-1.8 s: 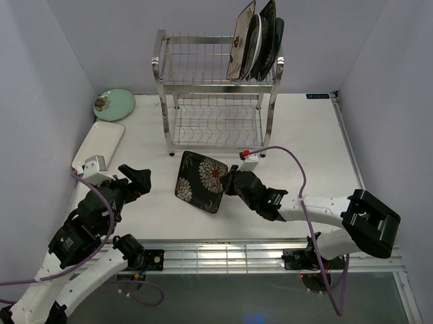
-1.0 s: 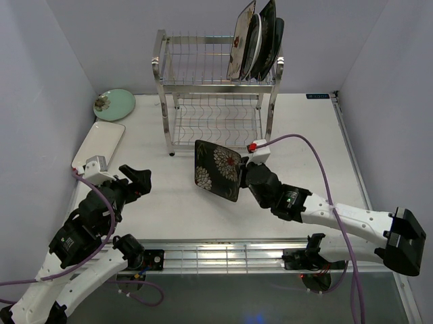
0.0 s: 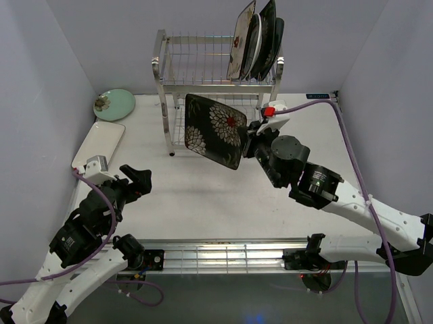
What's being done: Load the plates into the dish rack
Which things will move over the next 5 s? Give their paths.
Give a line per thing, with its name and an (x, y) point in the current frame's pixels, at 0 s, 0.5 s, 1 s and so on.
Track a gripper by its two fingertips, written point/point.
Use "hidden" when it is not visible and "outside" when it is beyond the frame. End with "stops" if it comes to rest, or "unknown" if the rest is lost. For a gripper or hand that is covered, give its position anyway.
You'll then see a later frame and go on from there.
black square floral plate: (215, 131) (207, 100) (206, 58) (208, 34) (217, 25) (224, 25) (222, 32) (221, 39) (221, 42) stops
robot's left gripper: (127, 178)/(149, 170) (128, 178)/(150, 170) (129, 178)/(151, 170) (130, 178)/(152, 170) (133, 178)/(155, 171) (135, 177)/(157, 170) (136, 176)/(158, 171) (136, 176)/(158, 171) (136, 176)/(158, 170) (136, 175)/(158, 170) (137, 136)/(162, 130)
robot's right gripper: (239, 127)/(241, 127) (234, 99)/(236, 99) (232, 70)/(233, 70) (228, 38)/(229, 38) (236, 34)/(238, 34) (243, 30)/(244, 31) (233, 42)/(235, 42) (229, 53)/(230, 53) (229, 55)/(230, 56) (233, 57)/(234, 57) (236, 58)/(237, 59)

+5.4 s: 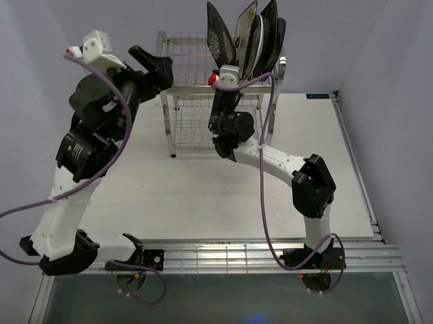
black square floral plate: (222, 43) (223, 43) (222, 43) (223, 44) (224, 45) (227, 45) (229, 44) (230, 43) (232, 43) (234, 44) (236, 45)
robot's left gripper: (142, 71)/(169, 58) (175, 43)/(200, 31) (192, 41)/(214, 30) (184, 28)/(206, 15) (182, 39)/(204, 27) (183, 43)/(204, 33) (187, 41)/(206, 32) (188, 41)/(209, 33) stops
robot's right gripper: (237, 60)/(239, 60) (239, 60)/(240, 60) (239, 60)/(240, 61) (238, 62)/(240, 63) (241, 63)/(243, 63) (242, 65)/(244, 65) (245, 64)/(247, 64) (241, 62)/(248, 63) (240, 62)/(249, 63) (239, 59)/(251, 59) (240, 50)/(253, 51)

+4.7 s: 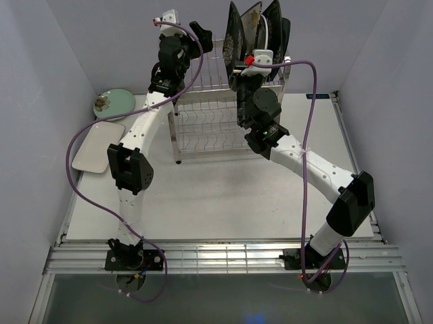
robot's right gripper: (239, 58)/(251, 59) (239, 49)/(253, 50) (235, 44)/(253, 45) (235, 43)/(258, 44) (240, 17)/(265, 20) (233, 26)/(254, 27) (236, 28)/(248, 28) (243, 26)/(248, 27) (243, 30)/(248, 30) (243, 43)/(248, 43) (241, 49)/(246, 49)

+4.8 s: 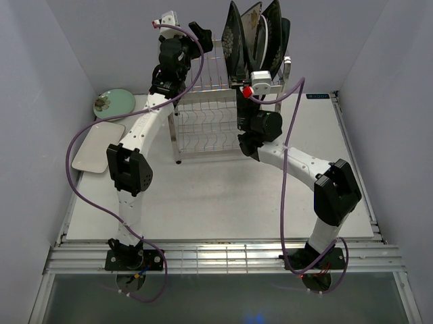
robot's left gripper: (190, 39)/(210, 32) (190, 39)/(211, 32) (190, 39)/(211, 32) (190, 38)/(211, 32) (190, 38)/(211, 32) (190, 38)/(211, 32) (190, 38)/(211, 32) (190, 38)/(211, 32) (190, 40)/(210, 33) (208, 41)/(229, 35) (174, 42)/(199, 35)
robot's right gripper: (242, 46)/(247, 46) (242, 56)/(246, 55) (241, 51)/(245, 51) (242, 39)/(247, 40) (237, 28)/(242, 28) (230, 24)/(238, 23) (230, 22)/(246, 20) (237, 21)/(259, 19) (262, 42)/(289, 40) (286, 94)/(311, 93) (279, 115)/(305, 112)

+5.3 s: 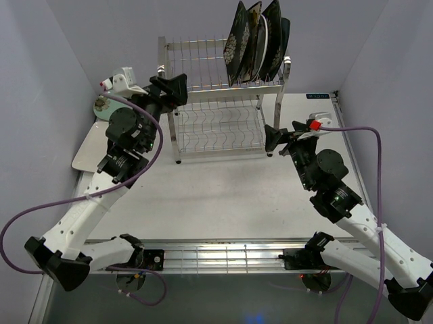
robot's left gripper: (161, 81)/(184, 74) (158, 130)/(178, 125) (155, 149)/(174, 141) (137, 148)/(158, 136) (127, 143)/(149, 135) (117, 154)/(136, 148) (123, 145)/(141, 142) (114, 144)/(132, 145) (104, 146)/(120, 149) (104, 147)/(116, 149) (111, 148)/(114, 149)
robot's right gripper: (266, 125)/(292, 121) (254, 144)/(276, 140) (249, 149)/(270, 145) (246, 155)/(266, 149) (240, 161)/(259, 153) (240, 161)/(258, 153) (237, 163)/(255, 154) (239, 165)/(256, 156) stops

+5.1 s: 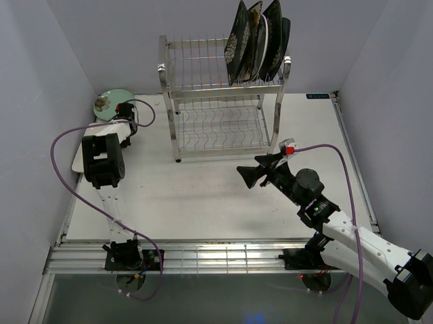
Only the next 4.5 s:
white rectangular plate: (97, 147) (106, 144) (116, 142) (124, 142) (132, 143) (140, 142) (143, 138) (145, 139) (150, 149) (158, 169)
robot's left gripper: (112, 148)/(115, 149) (120, 140)/(123, 140) (129, 138)/(132, 137) (134, 131)/(136, 130) (136, 129)/(138, 128) (141, 128)/(142, 127) (141, 125)/(143, 124) (145, 126)/(147, 125) (146, 122)/(147, 121) (150, 147)/(151, 145)
robot's right gripper: (237, 167)/(254, 157) (236, 168)/(252, 157) (235, 169)/(251, 158) (234, 170)/(249, 160) (223, 179)/(237, 166) (202, 191)/(212, 176) (179, 194)/(188, 175) (163, 185)/(174, 166) (153, 179)/(166, 158) (158, 170)/(173, 155)

